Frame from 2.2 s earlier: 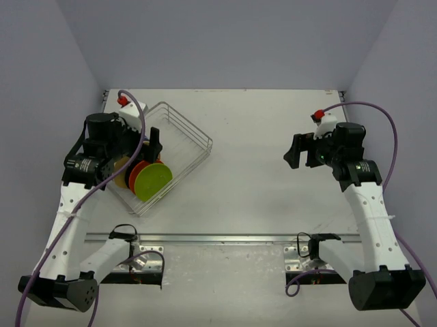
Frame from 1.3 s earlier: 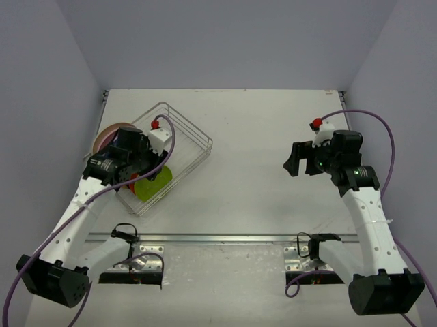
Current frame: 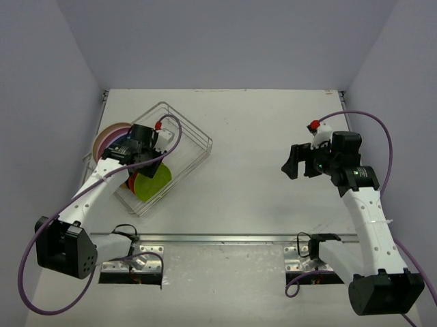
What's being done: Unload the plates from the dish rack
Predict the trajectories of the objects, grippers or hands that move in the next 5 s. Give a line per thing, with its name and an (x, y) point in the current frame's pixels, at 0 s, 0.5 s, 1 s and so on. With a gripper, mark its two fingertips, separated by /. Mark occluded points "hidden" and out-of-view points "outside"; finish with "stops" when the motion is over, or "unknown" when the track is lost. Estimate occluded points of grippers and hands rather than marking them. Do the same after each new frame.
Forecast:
green plate: (153, 182) (153, 182) (154, 182) (155, 177) (166, 159) (188, 159) (204, 166) (207, 162) (217, 148) (238, 121) (234, 126)
robot's left gripper: (150, 169)/(154, 171) (149, 160)/(154, 163) (152, 171)/(156, 174) (153, 173)/(155, 174) (149, 140)/(150, 141) (185, 151)/(185, 152) (200, 156)/(200, 156) (201, 153)/(202, 154) (184, 134)/(199, 147) (163, 123)/(185, 135) (157, 130)/(179, 142)
robot's right gripper: (283, 168)/(303, 163) (282, 168)/(303, 163) (282, 168)/(303, 163) (282, 168)/(302, 163) (279, 163)/(298, 158) (259, 139)/(268, 137) (224, 148)/(232, 143) (220, 151)/(220, 151) (241, 133)/(241, 133) (252, 119)/(252, 119) (246, 123)/(250, 125)

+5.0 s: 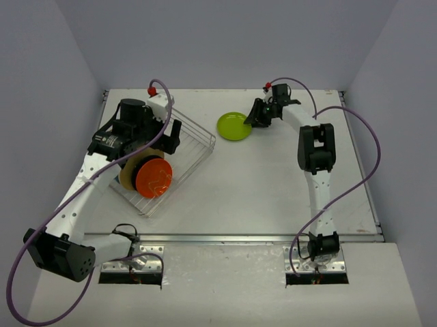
orange plate: (154, 178) (154, 178) (154, 178) (154, 176) (154, 175) (154, 168) (170, 151) (185, 157) (187, 157) (211, 137) (237, 118)
robot's left gripper: (157, 130)/(179, 142) (160, 142)/(170, 148) (149, 156)/(155, 159) (149, 163)/(153, 165) (152, 164)/(153, 164) (147, 157)/(148, 157) (159, 135)/(159, 135) (174, 144)/(174, 144) (173, 141)/(175, 143) (158, 129)/(178, 141) (155, 133)/(176, 144)
robot's right gripper: (245, 123)/(251, 125) (247, 108)/(264, 112) (261, 117)/(280, 115) (260, 129)/(278, 127) (259, 129)/(278, 127) (256, 128)/(273, 126) (236, 133)/(249, 126) (208, 147)/(215, 142) (201, 152)/(201, 152) (252, 115)/(252, 115) (249, 121)/(249, 121)

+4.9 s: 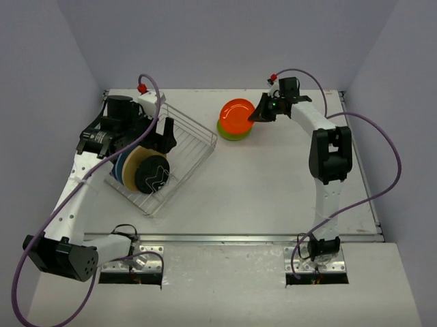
orange plate: (238, 117) (236, 122) (235, 125) stops
black plate: (152, 174) (152, 174) (152, 174) (152, 174) (152, 174) (153, 174) (155, 169) (156, 148) (177, 149) (187, 151) (208, 132)
robot's left gripper: (155, 132)/(176, 143) (155, 137)/(176, 148) (150, 136)/(172, 147) (145, 152)/(153, 157) (140, 159)/(148, 164) (145, 165)/(149, 168) (147, 167)/(147, 167) (142, 137)/(142, 137) (167, 143)/(167, 143) (171, 145)/(171, 145) (158, 132)/(178, 145)
robot's right gripper: (250, 119)/(250, 119) (246, 121)/(248, 122) (242, 122)/(258, 125) (245, 113)/(265, 112) (248, 130)/(268, 129) (247, 130)/(266, 129) (245, 130)/(264, 129) (241, 126)/(258, 125) (216, 132)/(225, 127) (200, 145)/(201, 144) (231, 118)/(231, 118)

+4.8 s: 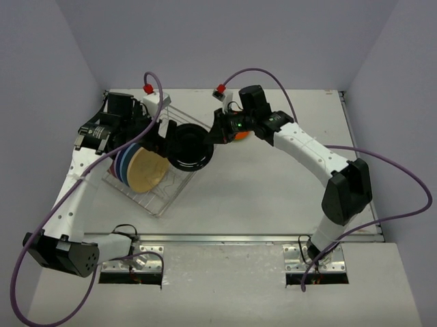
black plate: (190, 147) (241, 105) (235, 117) (237, 123) stops
large yellow-tan plate: (148, 167) (148, 167) (148, 167) (148, 167) (148, 167) (148, 167) (148, 167) (149, 164) (154, 151) (175, 157) (192, 163)
robot's left gripper: (162, 136)/(181, 149) (156, 129)/(177, 141) (148, 133)/(171, 144) (146, 133)/(170, 145) (131, 132)/(156, 141) (135, 144)/(144, 147) (133, 152)/(139, 155) (137, 153)/(138, 154) (130, 134)/(130, 135) (151, 132)/(151, 132) (172, 146)/(172, 146)
robot's right gripper: (205, 141)/(205, 141) (254, 108)/(254, 108) (248, 118)/(248, 118) (241, 117)/(255, 124) (240, 116)/(259, 118) (242, 120)/(262, 117) (242, 125)/(261, 122) (241, 126)/(261, 124) (240, 126)/(260, 124) (229, 124)/(245, 122) (201, 145)/(210, 138)

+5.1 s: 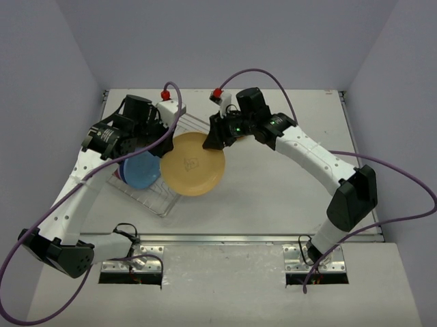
large yellow-tan plate: (193, 164) (216, 149) (266, 120) (278, 118) (284, 121) stops
robot's left gripper: (174, 147)/(174, 147) (157, 137)/(178, 152) (141, 127)/(166, 138) (139, 131)/(164, 141) (137, 132)/(162, 141) (129, 135)/(154, 144) (128, 136)/(151, 146) (133, 137)/(154, 148) (147, 142)/(158, 150) (140, 142)/(149, 147) (131, 146)/(139, 150)
robot's right gripper: (204, 146)/(208, 142) (237, 125)/(237, 125) (290, 118)/(290, 118) (295, 122)/(295, 122) (302, 123)/(306, 126) (300, 124)/(315, 130) (297, 96)/(318, 99) (272, 113)/(293, 111) (273, 120)/(295, 118) (272, 124)/(293, 122) (272, 126)/(293, 124)

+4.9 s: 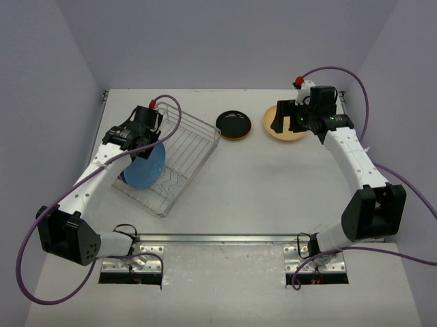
large blue plate: (145, 163) (145, 163) (147, 163) (145, 156) (158, 136) (189, 154) (194, 155) (253, 117) (282, 114) (287, 114) (286, 120)
robot's left gripper: (133, 146)/(141, 151) (133, 149)/(140, 153) (138, 152)/(141, 153) (134, 148)/(135, 148) (135, 118)/(136, 119) (173, 141)/(174, 142) (173, 142)/(183, 150) (156, 130)/(176, 142) (152, 129)/(173, 140) stops
robot's right gripper: (272, 126)/(294, 124) (272, 126)/(293, 124) (271, 126)/(292, 125) (270, 126)/(291, 125) (263, 126)/(282, 124) (213, 141)/(227, 129) (212, 142)/(212, 142) (275, 117)/(275, 117) (299, 120)/(299, 120) (302, 121)/(303, 121) (294, 117)/(309, 128)

